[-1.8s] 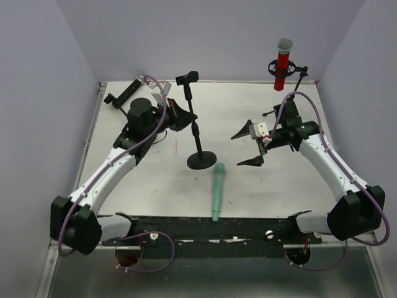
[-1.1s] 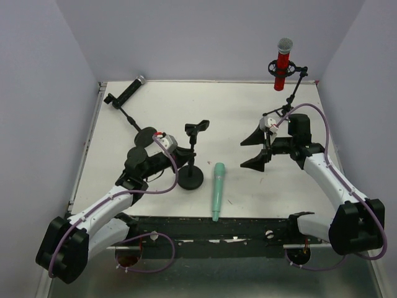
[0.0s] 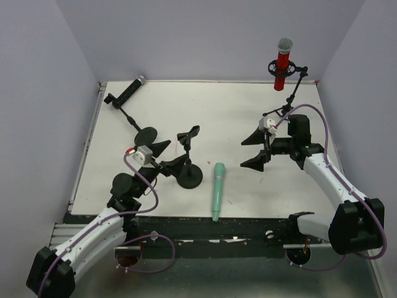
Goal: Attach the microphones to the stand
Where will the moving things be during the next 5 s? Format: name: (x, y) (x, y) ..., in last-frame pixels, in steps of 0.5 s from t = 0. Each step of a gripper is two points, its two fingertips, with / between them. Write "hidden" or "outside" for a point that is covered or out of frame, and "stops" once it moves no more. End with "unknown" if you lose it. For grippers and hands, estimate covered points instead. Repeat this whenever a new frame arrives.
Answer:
mint green microphone: (218, 191) (218, 191) (218, 191) (218, 191) (218, 191) (218, 190) (224, 165) (231, 125) (247, 112) (252, 114) (249, 113)
robot's left gripper: (172, 141)/(188, 153) (179, 169)/(191, 177) (201, 181)/(217, 192) (215, 183)/(234, 189) (212, 194)/(228, 199) (216, 196)/(222, 198) (223, 169)/(230, 172) (229, 131)/(237, 134) (246, 121)/(253, 124) (252, 122)/(259, 126) (251, 124)/(259, 127)
robot's right gripper: (241, 164)/(242, 143) (241, 161)/(243, 142) (241, 159)/(244, 141) (242, 154)/(247, 137) (243, 153)/(249, 137) (243, 153)/(249, 137) (245, 146)/(253, 131) (242, 153)/(242, 137) (243, 151)/(240, 137) (243, 143)/(240, 137) (242, 142)/(241, 138)

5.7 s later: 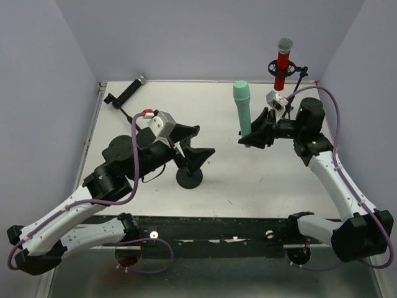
mint green microphone: (244, 112) (236, 119) (232, 124) (231, 126) (231, 126) (231, 126) (230, 127) (218, 129) (201, 123) (197, 125) (196, 126)
robot's left gripper: (198, 129)/(214, 148) (168, 150)/(186, 163) (175, 143)/(192, 158) (179, 133)/(194, 146) (179, 132)/(193, 144) (179, 131)/(193, 143) (184, 136)/(187, 139) (183, 136)/(187, 141) (183, 137)/(188, 142) (184, 138)/(189, 143) (177, 135)/(193, 149)
robot's right gripper: (238, 140)/(239, 133) (232, 147)/(232, 140) (232, 151)/(232, 144) (232, 152)/(232, 145) (232, 152)/(232, 145) (233, 152)/(232, 145) (233, 152)/(232, 145) (221, 153)/(220, 146) (204, 147)/(202, 140) (198, 152)/(195, 145) (194, 153)/(191, 145)

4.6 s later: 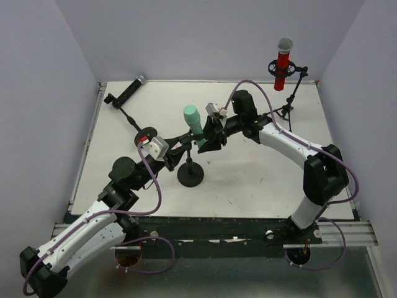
black round-base stand with spring clip: (190, 159) (193, 164) (196, 165) (196, 165) (196, 164) (196, 164) (227, 142) (273, 123) (304, 120) (307, 121) (311, 124)
mint green microphone: (196, 126) (198, 126) (205, 128) (206, 129) (206, 128) (205, 128) (241, 110) (292, 92) (326, 88) (330, 91) (340, 99)
robot's left gripper: (184, 138)/(189, 143) (174, 134)/(192, 151) (169, 145)/(186, 160) (178, 158)/(193, 171) (175, 156)/(190, 171) (173, 158)/(187, 173) (155, 144)/(175, 161) (157, 151)/(175, 169) (155, 154)/(173, 172) stops
robot's right gripper: (197, 152)/(193, 144) (194, 153)/(191, 146) (198, 161)/(190, 142) (207, 160)/(200, 140) (205, 148)/(196, 127) (203, 144)/(198, 134) (227, 128)/(227, 116) (298, 97)/(307, 91) (317, 94)/(327, 91) (315, 96)/(329, 92) (316, 98)/(336, 93)

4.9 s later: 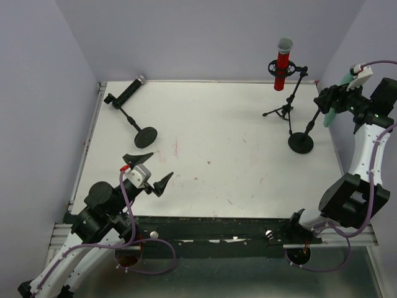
robot's left gripper: (154, 154)/(173, 172) (154, 154)/(172, 173) (153, 154)/(171, 172) (152, 152)/(172, 168) (145, 149)/(166, 155) (142, 133)/(161, 130) (129, 128)/(143, 120) (115, 112)/(129, 100) (116, 121)/(128, 110) (120, 120)/(128, 113) (122, 116)/(128, 111)
robot's right gripper: (315, 99)/(334, 93) (330, 91)/(355, 85) (360, 51)/outside (311, 69)/(329, 52) (252, 131)/(255, 110) (240, 150)/(243, 135) (238, 148)/(241, 133) (237, 148)/(241, 134) (237, 149)/(241, 134) (237, 150)/(240, 135) (236, 152)/(238, 137)

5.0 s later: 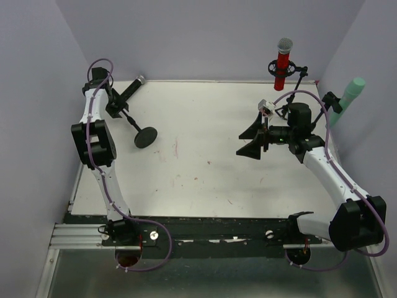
black round-base microphone stand: (133, 122) (130, 124) (127, 125) (134, 124) (185, 124) (202, 127) (215, 131) (212, 139) (208, 148) stops
robot's left gripper: (122, 116)/(128, 111) (126, 128)/(133, 123) (130, 130)/(133, 128) (129, 127)/(133, 125) (186, 131)/(190, 133) (217, 133)/(220, 136) (216, 136)/(219, 139) (213, 142)/(216, 146) (207, 141)/(213, 148) (186, 145)/(201, 158) (127, 107)/(149, 107)

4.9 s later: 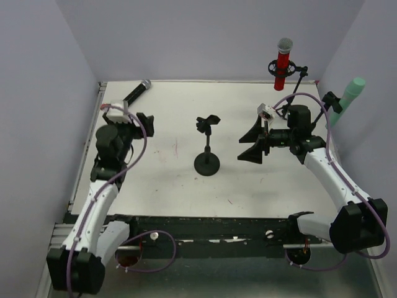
robot's left gripper: (133, 116)/(154, 116) (123, 97)/(141, 100) (122, 97)/(136, 101) (110, 101)/(124, 105) (115, 107)/(125, 110) (117, 108)/(123, 110) (120, 111)/(123, 112) (122, 92)/(122, 92) (121, 87)/(121, 87) (120, 89)/(120, 89) (116, 90)/(116, 90)
robot's right gripper: (237, 157)/(239, 141) (238, 157)/(239, 141) (237, 157)/(238, 142) (238, 158)/(238, 143) (239, 159)/(238, 144) (239, 161)/(237, 145) (238, 162)/(236, 147) (237, 163)/(235, 147) (237, 163)/(235, 148) (237, 164)/(234, 149) (239, 167)/(234, 151)

